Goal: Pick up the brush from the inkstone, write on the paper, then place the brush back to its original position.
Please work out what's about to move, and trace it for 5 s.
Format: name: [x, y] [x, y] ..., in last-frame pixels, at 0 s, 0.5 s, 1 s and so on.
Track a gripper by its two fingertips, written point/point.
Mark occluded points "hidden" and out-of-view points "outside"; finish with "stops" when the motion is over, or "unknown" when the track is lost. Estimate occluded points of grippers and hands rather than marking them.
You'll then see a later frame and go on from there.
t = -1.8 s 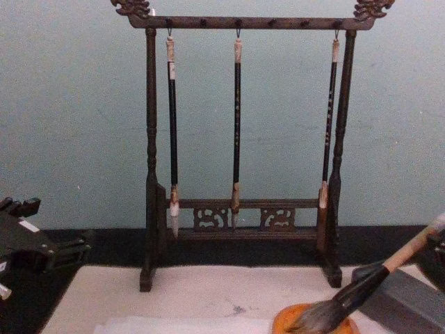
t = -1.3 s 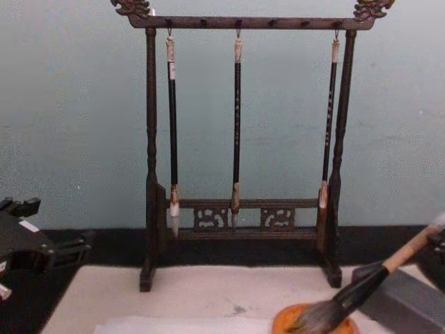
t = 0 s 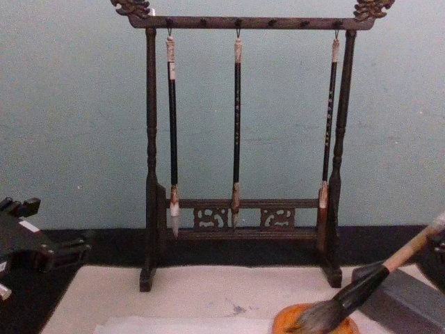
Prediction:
robot's right gripper: [431, 236]/outside [435, 218]/outside outside outside [427, 217]/outside [408, 207]/[429, 246] [408, 204]/[429, 243] [411, 210]/[425, 237] [417, 221]/[422, 229] stops

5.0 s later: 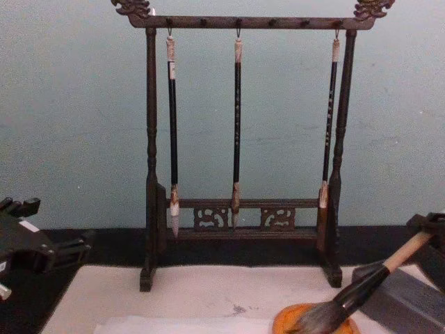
large calligraphy brush with wooden handle: [370, 282] [373, 259] [375, 236] [374, 234] [371, 246] [370, 259] [386, 274] [400, 272] [380, 259] [360, 275] [372, 280]
robot's right gripper: [418, 222]/[422, 229] [422, 206]/[425, 213] [417, 164]/[420, 171] [384, 136]/[390, 139] [367, 151]/[374, 151] [351, 157]/[359, 155] [374, 180]/[381, 178] [395, 177]/[403, 175] [369, 153]/[377, 151] [338, 179]/[346, 177] [366, 184]/[373, 183]

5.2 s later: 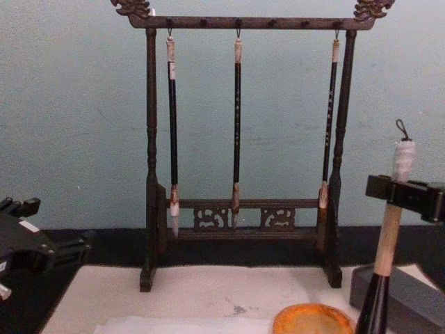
large calligraphy brush with wooden handle: [381, 276] [375, 262] [364, 234] [364, 222] [373, 226] [376, 240] [376, 261] [375, 275] [374, 277] stops
robot's right gripper: [373, 180]/[380, 179] [375, 162]/[381, 161] [366, 143]/[373, 143] [386, 98]/[390, 104] [427, 146]/[428, 155] [427, 197]/[429, 205] [421, 214]/[424, 222] [420, 216]/[424, 223] [415, 215]/[419, 222] [412, 213]/[416, 221] [409, 210]/[417, 224]

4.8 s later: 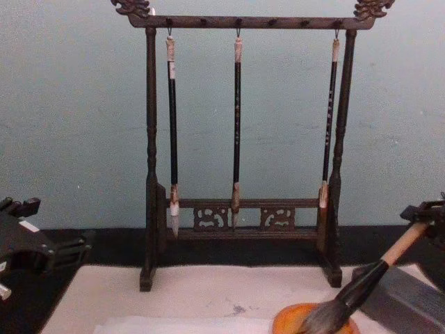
robot's right gripper: [412, 213]/[416, 221] [405, 203]/[419, 229] [402, 196]/[424, 237] [427, 202]/outside [435, 165]/outside [395, 169]/outside [384, 204]/[441, 189] [377, 255]/[434, 238] [378, 271]/[435, 252] stops

